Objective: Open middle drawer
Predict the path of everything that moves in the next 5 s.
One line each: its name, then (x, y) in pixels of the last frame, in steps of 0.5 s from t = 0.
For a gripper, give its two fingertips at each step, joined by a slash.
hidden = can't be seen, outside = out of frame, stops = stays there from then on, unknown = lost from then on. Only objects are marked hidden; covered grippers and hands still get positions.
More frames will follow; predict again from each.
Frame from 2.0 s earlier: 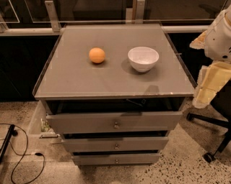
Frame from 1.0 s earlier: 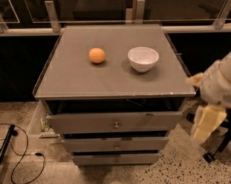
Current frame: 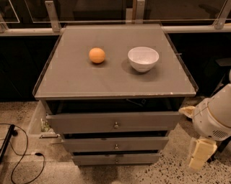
robot gripper: (179, 110)/(192, 170) (172, 123)/(182, 177) (167, 129)/(173, 177) (164, 130)/(169, 177) (157, 135)/(162, 182) (152, 141)/(153, 183) (150, 141)/(150, 183) (148, 138)/(147, 177) (147, 133)/(143, 169) (147, 131)/(143, 163) (148, 131)/(144, 161)

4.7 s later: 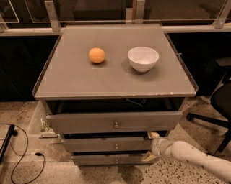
gray drawer with metal knob: (115, 143) (115, 143) (115, 143) (115, 143) (115, 144) (115, 146) (115, 146) (115, 146) (115, 148) stops
robot gripper: (148, 131)/(143, 161) (149, 130)/(145, 160) (150, 130)/(147, 160) (147, 131)/(144, 153) (145, 134)/(143, 150) (143, 138)/(143, 151) (143, 138)/(143, 151) (144, 139)/(144, 152) (144, 142)/(144, 154) stops

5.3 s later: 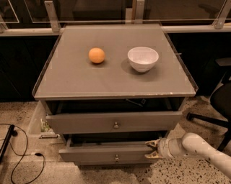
gray drawer with metal knob: (115, 148) (115, 149) (115, 150) (115, 152) (115, 153) (115, 155) (115, 155) (115, 157) stops
robot gripper: (145, 143)/(145, 156) (146, 142)/(147, 159) (147, 140)/(151, 170) (149, 146)/(152, 170) (152, 153)/(153, 169) (153, 157)/(154, 170) (153, 158)/(154, 174) (152, 160)/(159, 183) (154, 163)/(164, 183) outside outside

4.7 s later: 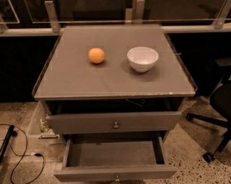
robot gripper: outside outside outside outside (152, 164)/(161, 183) (151, 159)/(158, 183) (149, 155)/(156, 183) (149, 161)/(155, 183) (151, 166)/(154, 181) (153, 170)/(156, 181) (154, 171)/(157, 181)

